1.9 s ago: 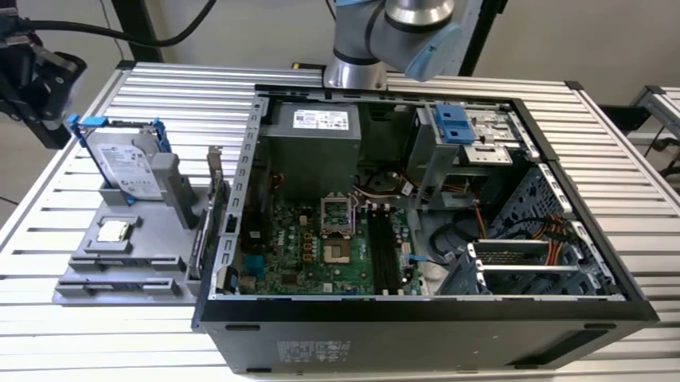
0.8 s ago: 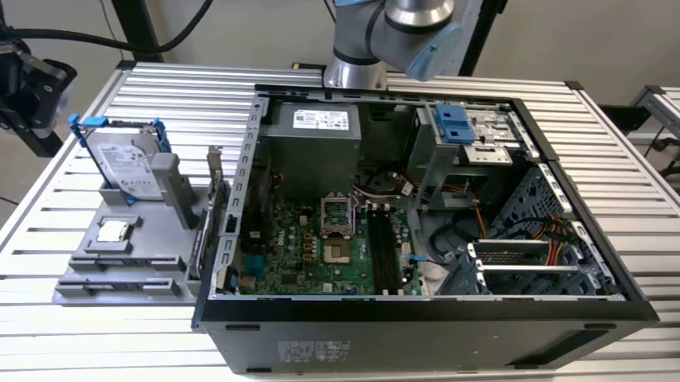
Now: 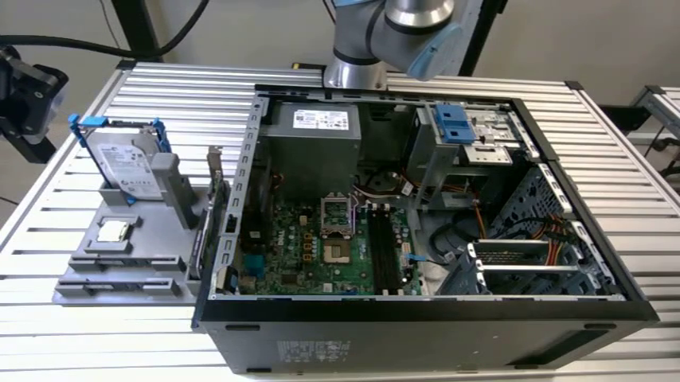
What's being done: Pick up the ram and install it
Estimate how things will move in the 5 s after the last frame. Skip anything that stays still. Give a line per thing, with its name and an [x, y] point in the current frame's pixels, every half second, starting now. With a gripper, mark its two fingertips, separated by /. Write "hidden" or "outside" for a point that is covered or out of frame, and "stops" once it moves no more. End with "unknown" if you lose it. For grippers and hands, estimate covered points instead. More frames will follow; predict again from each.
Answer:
gripper: [46, 154]/[46, 154] [42, 158]/[42, 158] [40, 160]/[40, 160] [38, 164]/[38, 164] [35, 167]/[35, 167] [32, 172]/[32, 172] [29, 175]/[29, 175] stops

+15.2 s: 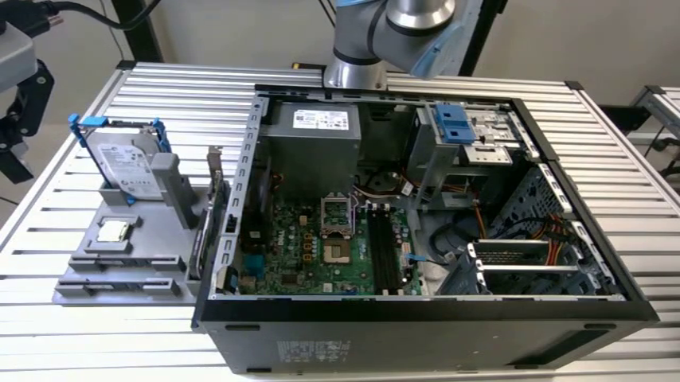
gripper: [24, 173]/[24, 173] [23, 173]/[23, 173] [22, 173]/[22, 173] [21, 172]/[21, 172] [20, 172]/[20, 172] [20, 172]/[20, 172] [19, 173]/[19, 173] [21, 172]/[21, 172] [29, 169]/[29, 169] [36, 167]/[36, 167] [36, 167]/[36, 167]

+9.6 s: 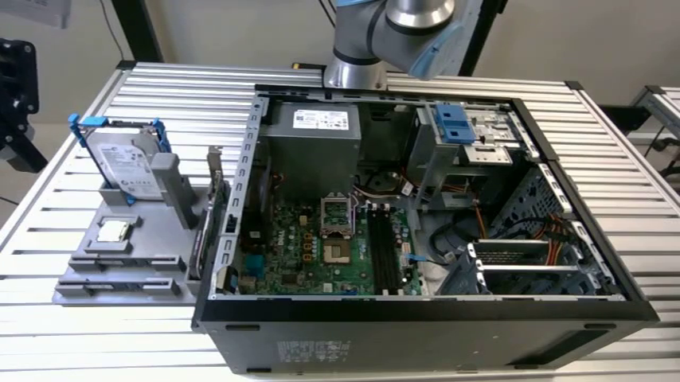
gripper: [35, 165]/[35, 165] [34, 165]/[34, 165] [34, 165]/[34, 165] [33, 165]/[33, 165] [33, 165]/[33, 165] [33, 165]/[33, 165] [33, 165]/[33, 165] [33, 165]/[33, 165] [41, 123]/[5, 192] stops

